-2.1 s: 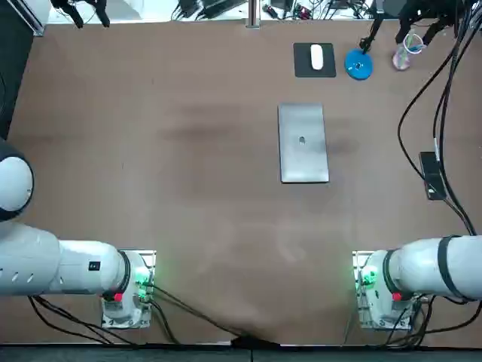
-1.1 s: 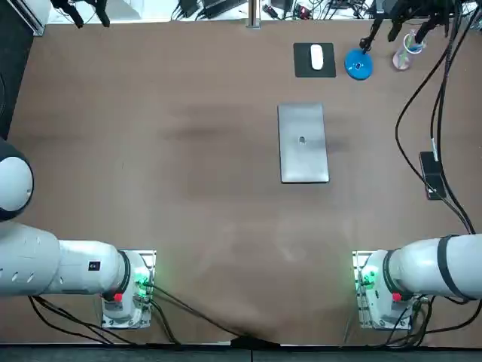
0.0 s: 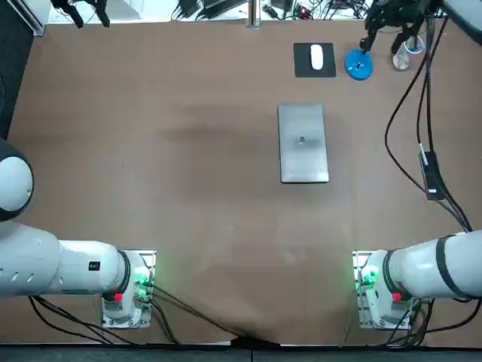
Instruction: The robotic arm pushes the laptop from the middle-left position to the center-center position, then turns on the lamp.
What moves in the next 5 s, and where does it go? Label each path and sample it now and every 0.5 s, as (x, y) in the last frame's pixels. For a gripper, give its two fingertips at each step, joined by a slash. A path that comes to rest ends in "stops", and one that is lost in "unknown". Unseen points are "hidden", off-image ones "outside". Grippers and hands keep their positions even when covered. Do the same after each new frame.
right gripper: (365, 51)/(393, 54) (335, 65)/(358, 73) (304, 78)/(323, 93) (280, 94)/(292, 114) (275, 111)/(278, 134) (274, 120)/(275, 142) (275, 127)/(276, 148) (276, 130)/(277, 152) (278, 132)/(279, 155) (281, 133)/(282, 156) (287, 133)/(288, 156)

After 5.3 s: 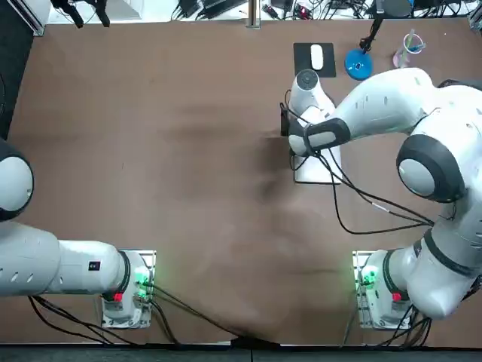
silver laptop: (316, 143) (325, 143) (334, 143) (341, 143) (347, 143) (350, 143) stops
right gripper: (291, 133)/(292, 156) (300, 133)/(302, 156) (309, 133)/(311, 155) (317, 133)/(319, 155) (322, 133)/(324, 155) (325, 133)/(326, 155) (326, 132)/(328, 155) (322, 116)/(327, 136) (317, 94)/(327, 110) (317, 74)/(332, 84) (329, 60)/(338, 67)

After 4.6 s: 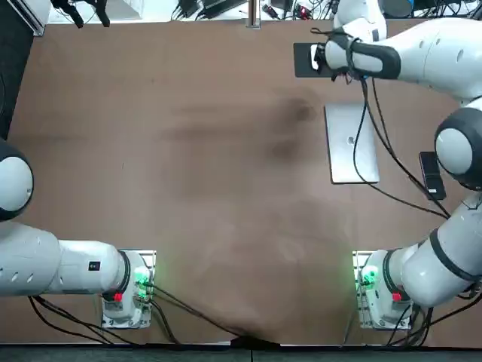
right gripper: (319, 72)/(334, 81) (331, 58)/(339, 65) (345, 60)/(349, 63) (351, 63)/(355, 65) (354, 65)/(357, 67) (355, 66)/(358, 68) (356, 67)/(359, 69) (356, 68)/(359, 70) (355, 69)/(359, 70) (356, 67)/(359, 69) (356, 64)/(359, 65)

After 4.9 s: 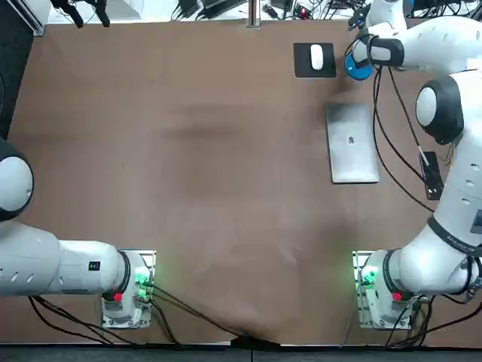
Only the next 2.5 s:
right gripper: (356, 65)/(359, 66) (356, 59)/(359, 61) (355, 53)/(362, 54) (359, 41)/(368, 43) (374, 32)/(389, 30) (392, 30)/(418, 21)

